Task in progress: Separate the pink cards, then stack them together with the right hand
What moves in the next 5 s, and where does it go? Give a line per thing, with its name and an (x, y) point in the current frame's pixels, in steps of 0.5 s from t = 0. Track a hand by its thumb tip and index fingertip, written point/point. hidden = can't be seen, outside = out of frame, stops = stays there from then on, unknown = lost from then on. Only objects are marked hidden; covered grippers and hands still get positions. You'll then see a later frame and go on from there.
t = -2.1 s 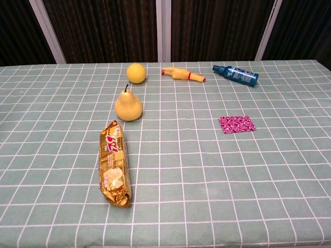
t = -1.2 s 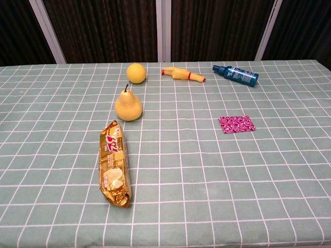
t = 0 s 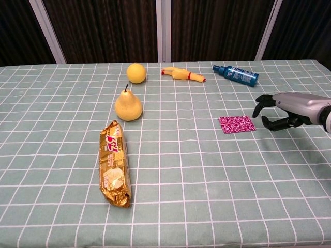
pink patterned card: (237, 125) (224, 126) (203, 128) (193, 133) stops
pink patterned card: (237, 125) (232, 125) (224, 125) (220, 126) (220, 126) (226, 135) (230, 140) (232, 140) (239, 144) stops
robot hand: (263, 117)/(254, 117) (245, 123)/(237, 122) (221, 129)/(213, 126) (218, 127)/(210, 125) (229, 123)/(221, 122) (240, 135)/(231, 133) (242, 141)/(231, 139) (236, 141)/(227, 138) (248, 135)/(238, 126) (248, 130)/(235, 112) (241, 132)/(230, 116)

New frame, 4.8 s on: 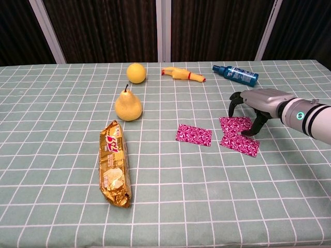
pink patterned card: (237, 125) (236, 124) (235, 122) (236, 122) (229, 112) (204, 122) (193, 128) (192, 130) (192, 131) (193, 132) (194, 135)
robot hand: (242, 133)/(230, 116) (241, 132)/(229, 116) (239, 132)/(229, 114) (240, 129)/(230, 112) (233, 120)/(224, 103) (209, 131)/(201, 113) (196, 137)/(193, 120) (194, 139)/(191, 123) (193, 140)/(190, 122) (194, 141)/(191, 123) (201, 136)/(196, 115)

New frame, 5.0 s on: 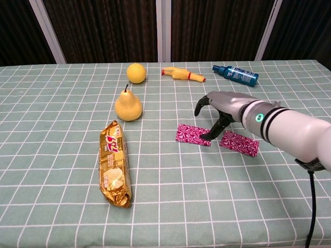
pink patterned card: (239, 144) (239, 144) (239, 144) (239, 144) (242, 143) (230, 125) (208, 128) (194, 131) (193, 132) stops
robot hand: (201, 136)/(196, 115) (226, 146)/(221, 125) (240, 152)/(235, 132) (239, 154)/(234, 133) (243, 154)/(235, 132) (232, 135)/(224, 115) (210, 139)/(203, 119) (195, 141)/(189, 122) (194, 141)/(188, 122) (213, 130)/(205, 108) (281, 97)/(270, 69)

